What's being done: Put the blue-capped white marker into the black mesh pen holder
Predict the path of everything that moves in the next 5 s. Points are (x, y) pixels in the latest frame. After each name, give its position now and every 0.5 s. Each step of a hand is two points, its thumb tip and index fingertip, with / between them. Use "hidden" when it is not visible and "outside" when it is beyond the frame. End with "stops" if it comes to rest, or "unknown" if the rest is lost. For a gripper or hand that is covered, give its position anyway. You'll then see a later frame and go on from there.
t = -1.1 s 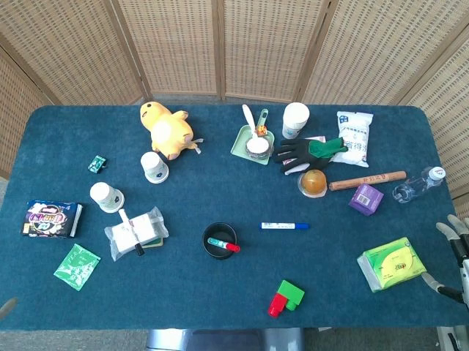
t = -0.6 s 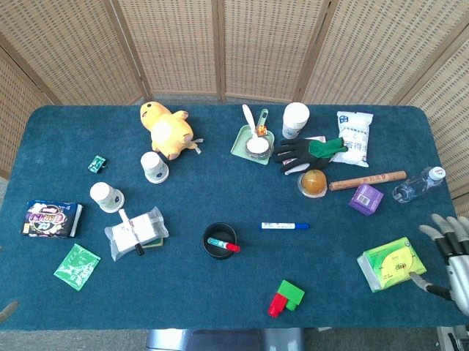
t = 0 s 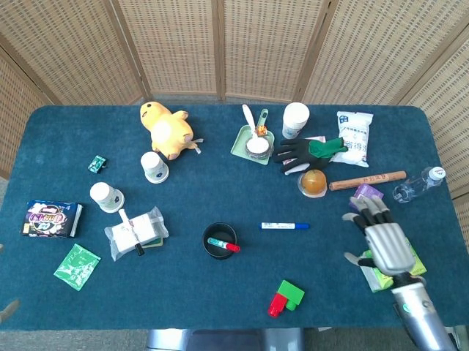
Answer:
blue-capped white marker: (284, 226) (284, 226) (284, 226) (284, 226) (284, 226) (284, 226) (286, 220) (283, 217) (265, 222) (234, 234) (206, 236)
left robot hand: (18, 302)/(1, 247) (19, 298)/(3, 242) (20, 295)/(3, 239) (20, 292)/(3, 236) (21, 289)/(6, 234) stops
right robot hand: (347, 254)/(344, 218) (306, 247)/(303, 219) (288, 242)/(284, 216) (280, 236)/(276, 212) (279, 235)/(276, 214) (280, 231)/(279, 215) (283, 225)/(282, 217) (281, 223)/(280, 214) (265, 227)/(263, 218) (235, 238)/(232, 229) (206, 241)/(203, 232)

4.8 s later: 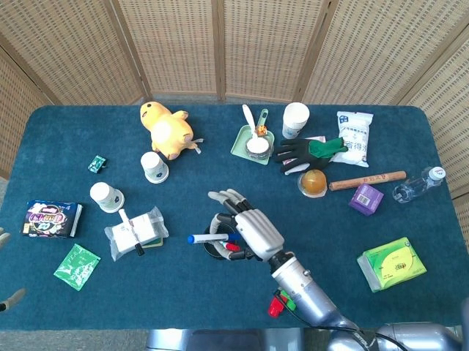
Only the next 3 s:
blue-capped white marker: (215, 238) (193, 235) (200, 225) (215, 222) (222, 227) (226, 241) (226, 241)
right robot hand: (215, 243)/(212, 233) (193, 239)/(190, 230) (202, 230)/(199, 222) (218, 227)/(215, 219) (228, 227)/(220, 219) (234, 225)/(224, 214) (289, 215)/(281, 185)

